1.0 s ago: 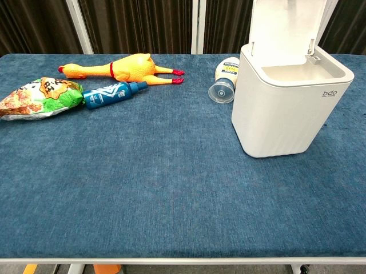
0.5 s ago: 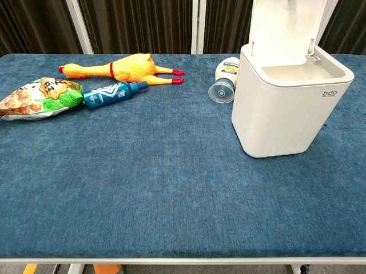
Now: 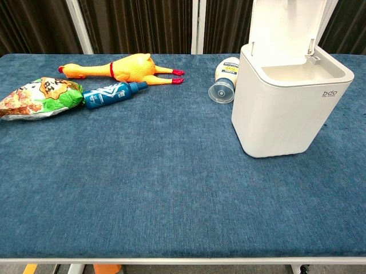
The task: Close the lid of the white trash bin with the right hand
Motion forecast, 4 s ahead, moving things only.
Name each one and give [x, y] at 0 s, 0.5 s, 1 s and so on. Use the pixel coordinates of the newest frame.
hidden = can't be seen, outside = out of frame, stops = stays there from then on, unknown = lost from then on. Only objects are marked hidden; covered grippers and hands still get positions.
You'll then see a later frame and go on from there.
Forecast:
white trash bin lid: [285, 28] [285, 28] [285, 26] [289, 24] [294, 32] [294, 53] [294, 62] stops

